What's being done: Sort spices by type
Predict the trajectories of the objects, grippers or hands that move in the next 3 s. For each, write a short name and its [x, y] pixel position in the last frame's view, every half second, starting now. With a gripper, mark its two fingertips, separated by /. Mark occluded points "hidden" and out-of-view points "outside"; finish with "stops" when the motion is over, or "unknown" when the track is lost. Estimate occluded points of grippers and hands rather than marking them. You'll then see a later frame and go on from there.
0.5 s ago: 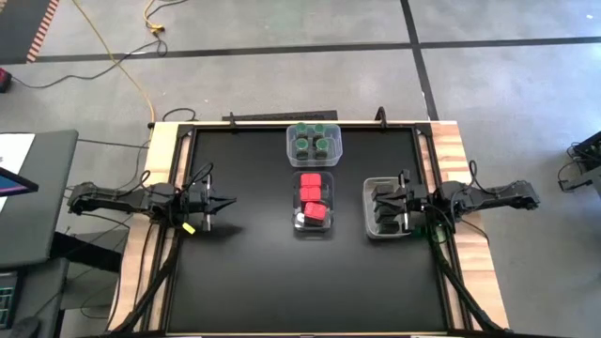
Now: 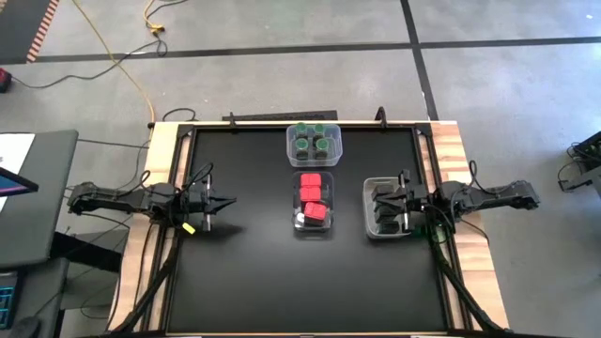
robot's left gripper: [238, 202]/[238, 202] [238, 202]/[238, 202] [238, 202]/[238, 202] [235, 219]/[235, 219] [234, 224]/[234, 224] stops

